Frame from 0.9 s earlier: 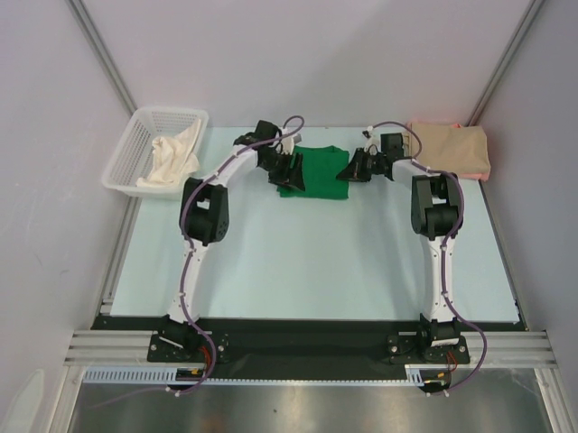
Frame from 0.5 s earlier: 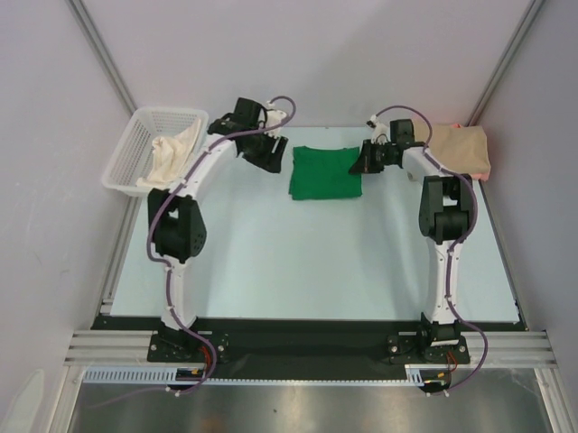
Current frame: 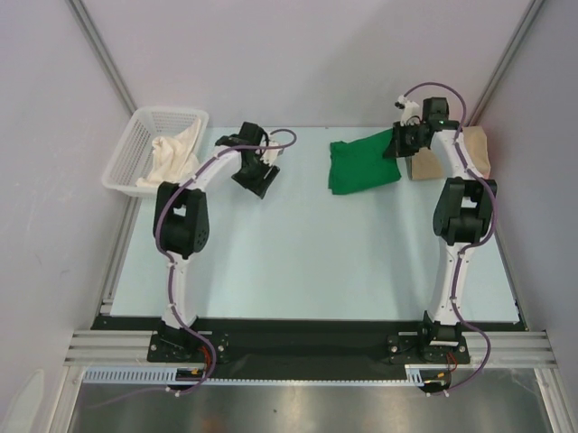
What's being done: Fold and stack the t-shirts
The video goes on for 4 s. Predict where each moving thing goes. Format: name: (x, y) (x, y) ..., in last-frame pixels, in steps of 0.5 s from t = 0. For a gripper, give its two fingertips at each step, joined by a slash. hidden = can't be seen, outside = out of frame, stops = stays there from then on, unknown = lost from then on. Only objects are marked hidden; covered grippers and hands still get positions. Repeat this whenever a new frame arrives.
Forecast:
green folded t-shirt: (364, 164) (392, 147) (420, 139) (427, 141) (434, 140) (440, 137) stops
robot's left gripper: (249, 188)/(263, 197) (269, 192)/(282, 204) (270, 191)/(283, 204) (277, 193)/(289, 207) (277, 194)/(289, 208) (281, 198)/(292, 213) (281, 198)/(292, 213) (284, 178)/(302, 199) (256, 152)/(283, 161)
robot's right gripper: (386, 155)/(386, 155) (408, 133)/(408, 133) (437, 126)/(437, 126) (450, 130)/(450, 130) (462, 132)/(462, 132) (471, 129)/(471, 129) (470, 127)/(484, 124) (429, 117)/(461, 111) (367, 160)/(395, 159)

